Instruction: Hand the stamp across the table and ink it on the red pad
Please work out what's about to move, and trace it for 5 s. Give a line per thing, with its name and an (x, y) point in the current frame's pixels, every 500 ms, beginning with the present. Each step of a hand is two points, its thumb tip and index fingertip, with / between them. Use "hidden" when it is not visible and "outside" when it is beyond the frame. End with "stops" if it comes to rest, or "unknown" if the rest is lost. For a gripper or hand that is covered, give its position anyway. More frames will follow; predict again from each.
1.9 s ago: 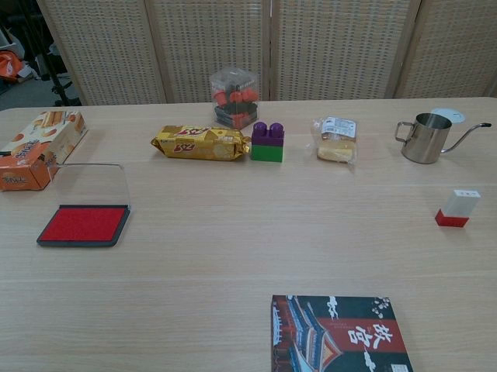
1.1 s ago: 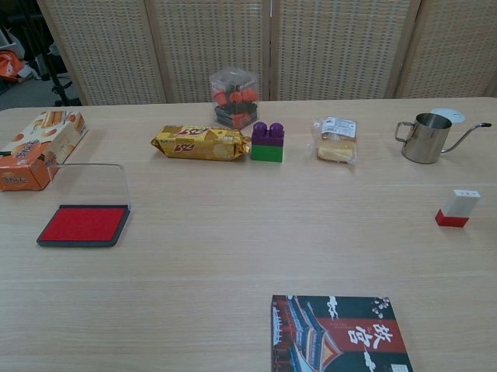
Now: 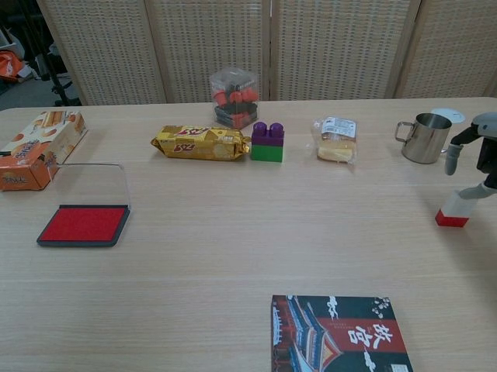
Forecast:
white and red stamp: (457, 208) (457, 208) (457, 208) (458, 208) (427, 183) (377, 167) (339, 181) (325, 192) (328, 201) (332, 204) (332, 204)
right robot hand: (460, 195)/(450, 174) (457, 199)/(447, 183) (457, 200)/(454, 191) (458, 201)/(457, 191) (429, 175)/(429, 166) (375, 159)/(376, 150) (337, 172)/(335, 162) (325, 187)/(322, 177) (332, 196)/(325, 184) (335, 198)/(330, 188) (336, 199)/(328, 188)

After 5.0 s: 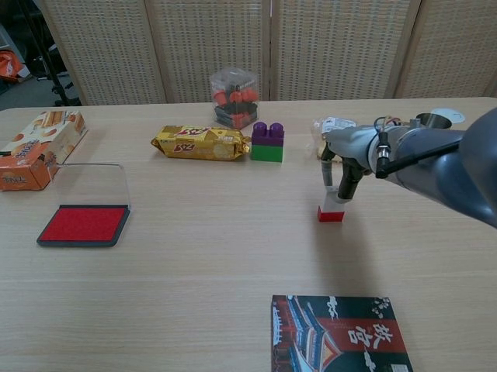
left robot hand: outside outside outside (0, 105)/(40, 5) (99, 128)/(159, 31) (246, 137)/(290, 55) (297, 165)/(328, 105) (330, 189)/(347, 149) (330, 202)/(336, 173) (326, 203)/(331, 180) (327, 203)/(333, 187)
right robot hand: (336, 199)/(328, 188) (365, 157)/(342, 121) outside outside outside outside outside outside outside outside outside

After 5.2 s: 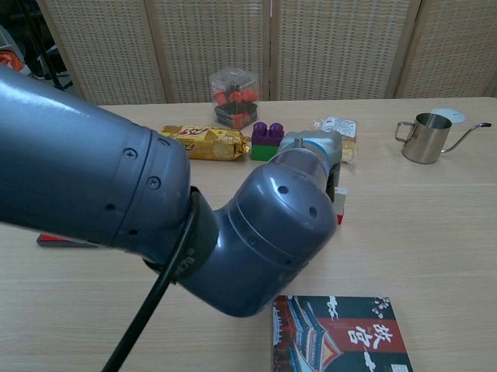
white and red stamp: (332, 205) (328, 179) (270, 113) (154, 80) (60, 125) (36, 179) (46, 199) (59, 207) (64, 216) (55, 207) (26, 189)
left robot hand: (328, 202)/(333, 190) (323, 175)/(330, 162) (262, 107)/(270, 92) (141, 68)/(150, 57) (40, 113)/(51, 102) (17, 170)/(27, 158) (30, 190)/(39, 180) (45, 199)/(53, 189) (50, 208)/(59, 199) (42, 200)/(50, 190) (15, 171)/(23, 161)

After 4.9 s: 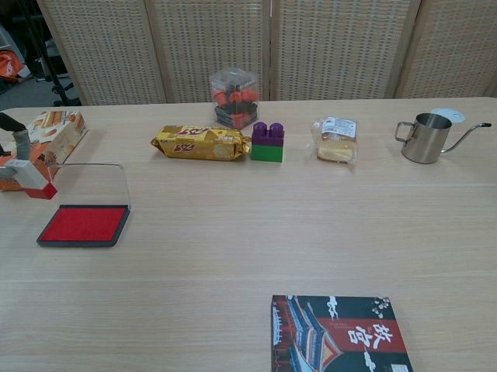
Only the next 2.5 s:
white and red stamp: (32, 180) (10, 213) (1, 230) stops

